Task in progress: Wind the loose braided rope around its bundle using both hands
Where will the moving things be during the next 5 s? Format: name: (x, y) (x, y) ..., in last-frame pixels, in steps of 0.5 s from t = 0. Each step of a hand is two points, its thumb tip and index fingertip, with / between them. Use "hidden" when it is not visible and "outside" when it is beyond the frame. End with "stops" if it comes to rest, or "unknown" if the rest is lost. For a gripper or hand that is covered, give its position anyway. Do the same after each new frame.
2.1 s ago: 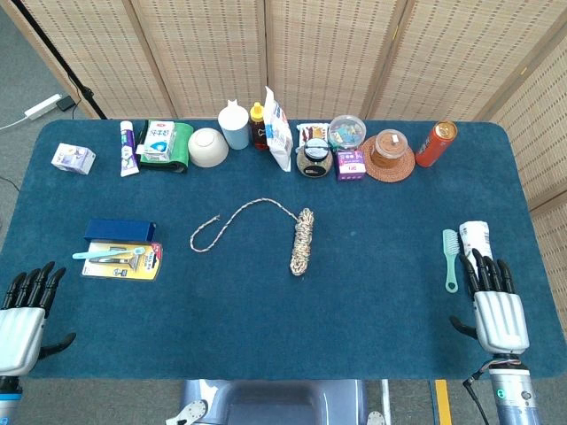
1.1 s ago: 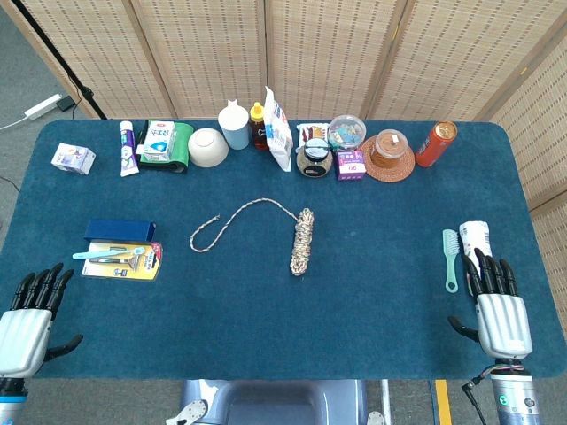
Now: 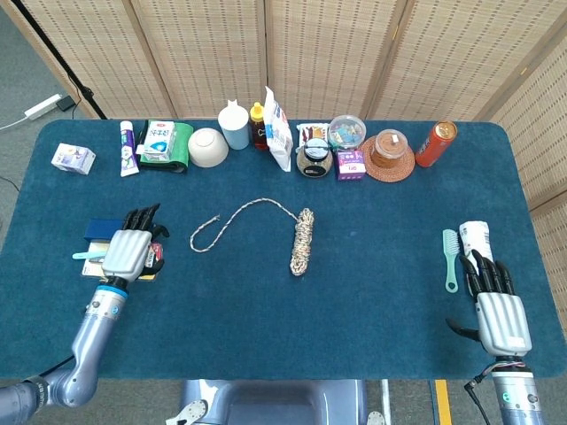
left robot hand: (163, 261)/(167, 235) (177, 257)/(181, 237) (187, 255)/(191, 239) (196, 252)/(198, 240) (197, 250)/(199, 242) (197, 249)/(198, 243) (196, 248)/(196, 243) (188, 244)/(189, 238) (173, 238)/(174, 233) (163, 242)/(163, 236) (157, 249)/(158, 243)
right robot hand: (447, 320)/(462, 257) (447, 320)/(460, 256) (445, 320)/(458, 256) (446, 319)/(460, 255) (447, 319)/(461, 255) (447, 319)/(462, 255) (447, 319)/(464, 255) (445, 319)/(460, 256) (428, 317)/(433, 255) (381, 290)/(359, 234) (346, 269)/(309, 224)

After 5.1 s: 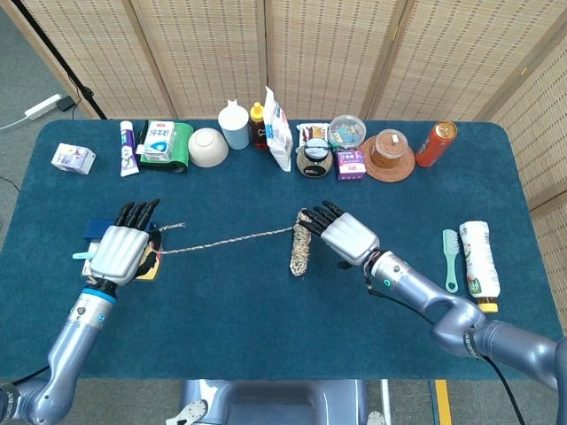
braided rope bundle: (280, 241) (280, 242) (281, 243) (281, 245) (278, 245) (276, 247) (280, 242) (288, 231) (287, 233) (282, 242) (277, 266)
left robot hand: (156, 251)/(158, 245) (157, 255)/(159, 250) (157, 256)/(159, 250) (157, 253)/(159, 248) (157, 252)/(159, 246) (159, 239)/(161, 234) (168, 239)/(169, 233) (187, 248)/(189, 242) (214, 233)/(215, 227) (239, 203)/(240, 197) (243, 169)/(244, 163)
right robot hand: (339, 265)/(300, 222) (322, 253)/(287, 223) (314, 246)/(286, 223) (313, 247)/(294, 226) (314, 249)/(300, 234) (314, 256)/(300, 240) (316, 253)/(304, 234) (319, 243)/(310, 222) (314, 250)/(305, 230) (307, 265)/(298, 245) (303, 290)/(291, 271)

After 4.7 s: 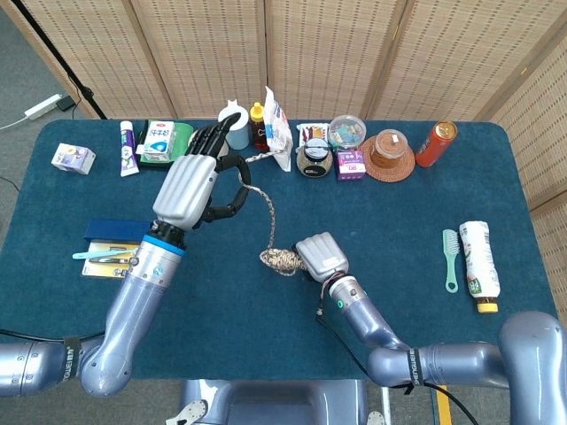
braided rope bundle: (280, 249) (276, 277) (268, 291) (263, 282) (263, 263) (270, 236) (285, 215) (302, 204) (312, 199) (309, 207) (292, 230)
left robot hand: (245, 187)/(246, 181) (242, 157)/(242, 151) (230, 153)/(230, 148) (226, 175)/(226, 170) (220, 192)/(220, 187) (218, 210)/(219, 205) (217, 224)/(218, 218) (215, 236)/(216, 230) (216, 246)/(217, 241) (228, 246)/(229, 240) (263, 226)/(265, 220)
right robot hand: (305, 273)/(295, 253) (302, 301)/(288, 283) (293, 318)/(278, 300) (284, 309)/(271, 289) (279, 287)/(273, 264) (280, 259)/(282, 234) (293, 232)/(297, 212) (311, 217)/(317, 199) (323, 209)/(330, 193) (319, 220)/(324, 201) (300, 247)/(302, 227)

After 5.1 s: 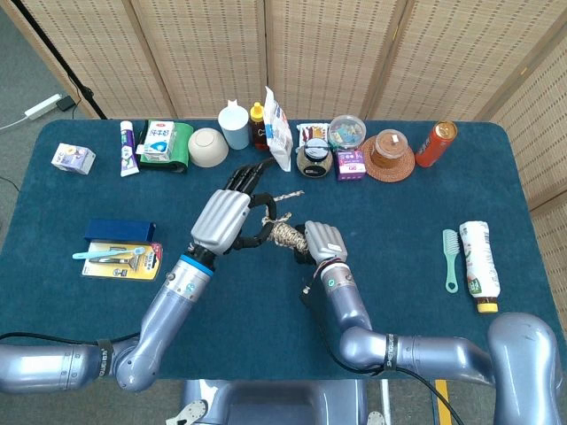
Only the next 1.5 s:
braided rope bundle: (288, 235) (275, 255) (273, 261) (275, 262)
left robot hand: (271, 222)/(273, 216) (275, 203)/(274, 197) (273, 212)/(275, 201) (270, 219)/(272, 184)
right robot hand: (296, 252)/(297, 233) (284, 276)/(283, 256) stops

